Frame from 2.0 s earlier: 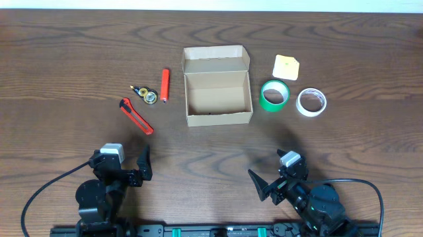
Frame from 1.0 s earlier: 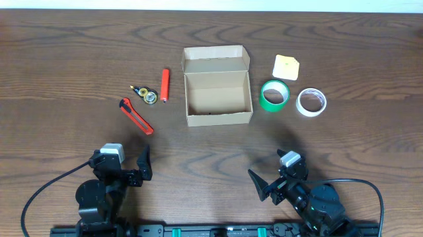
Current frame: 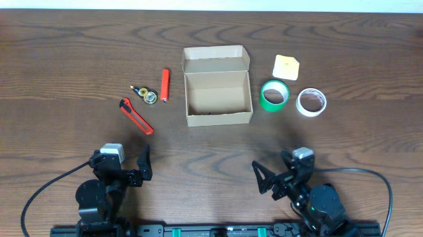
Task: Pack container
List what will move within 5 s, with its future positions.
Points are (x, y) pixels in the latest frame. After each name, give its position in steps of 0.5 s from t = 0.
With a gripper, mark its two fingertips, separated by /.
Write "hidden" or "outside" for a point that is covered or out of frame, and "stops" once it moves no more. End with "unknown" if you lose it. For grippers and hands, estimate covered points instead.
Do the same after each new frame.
green tape roll: (274, 95) (274, 95) (274, 95) (274, 95) (275, 93) (258, 72) (226, 56) (211, 79) (208, 93) (211, 96) (211, 95)
robot's right gripper: (255, 162)/(281, 154) (270, 141)/(295, 143) (285, 91)/(319, 94) (275, 88)/(303, 87) (283, 90)/(289, 90) (292, 53)/(292, 53) (225, 64)/(225, 64) (217, 81)/(217, 81) (213, 83)/(225, 82) (211, 92)/(225, 90) (231, 87)/(243, 86)

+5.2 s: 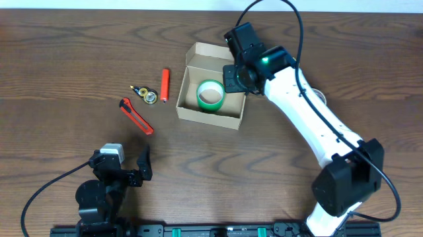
robot's right gripper: (235, 83)/(235, 83) (233, 97)/(233, 97) (225, 94)/(225, 94) (221, 93)/(221, 93) (241, 81)/(241, 81) (311, 84)/(311, 84) (302, 98)/(314, 99) (297, 103)/(308, 104) (297, 106)/(304, 107) (300, 101)/(300, 101) (228, 67)/(228, 67)

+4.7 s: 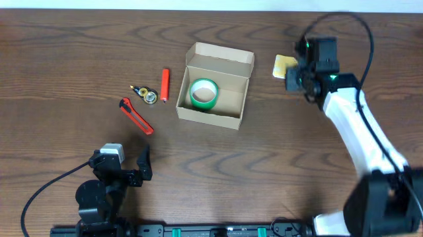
robot's right gripper: (289, 66)/(289, 66) (204, 88)/(204, 88) (192, 87)/(192, 87) (191, 90)/(194, 89) (189, 94)/(203, 90) (249, 62)/(265, 62) (245, 95)/(258, 97) (245, 102)/(250, 102) (251, 99)/(255, 99) (240, 86)/(258, 83) (287, 45)/(322, 47)

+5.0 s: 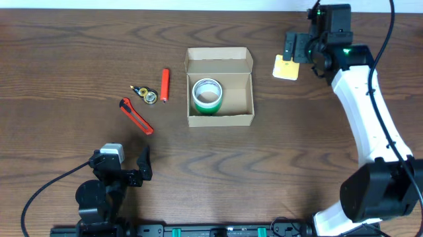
yellow sticky note pad: (286, 67) (286, 67) (286, 67) (286, 67) (283, 68) (279, 66) (276, 67) (272, 52) (256, 51) (232, 68) (209, 85)
robot's right gripper: (287, 45)/(322, 47) (281, 59)/(311, 61) (282, 61)/(311, 63) (277, 66)/(304, 69) (273, 65)/(300, 68) (273, 64)/(290, 68) (278, 64)/(279, 64) (281, 45)/(282, 45) (231, 60)/(231, 60) (212, 86)/(212, 86) (207, 87)/(208, 87)

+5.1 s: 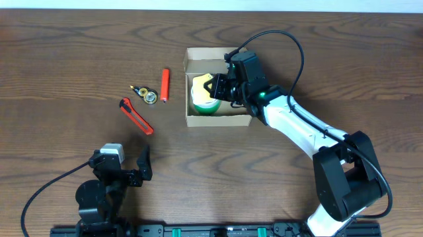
robot's left gripper: (117, 144)/(148, 146) (117, 144)/(148, 146) (117, 144)/(148, 146) (117, 144)/(148, 146) (117, 144)/(148, 146) (117, 144)/(148, 146) (117, 144)/(148, 146) (117, 144)/(148, 146) (116, 144)/(148, 146) (118, 142)/(150, 145) (103, 97)/(138, 95)
robot's right gripper: (208, 86)/(209, 86) (210, 85)/(211, 85) (206, 81)/(207, 82) (202, 83)/(216, 87) (202, 82)/(222, 89) (207, 82)/(227, 88) (209, 88)/(229, 93) (249, 90)/(275, 88) (286, 142)/(324, 126) (289, 154)/(327, 138) (289, 154)/(328, 138)

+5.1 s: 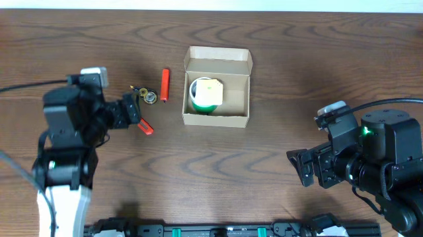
small orange-red stapler: (165, 85) (165, 85) (165, 85) (165, 85) (165, 85) (165, 85) (164, 84) (161, 70) hidden hidden hidden
robot's left gripper: (105, 93)/(139, 91) (129, 69)/(158, 73) (142, 70)/(170, 76) (149, 80)/(174, 86) (152, 82)/(172, 88) (158, 84)/(176, 90) (165, 85)/(168, 86) (162, 69)/(165, 69) (173, 60)/(178, 60) (231, 87)/(235, 87) (236, 92)/(240, 92)

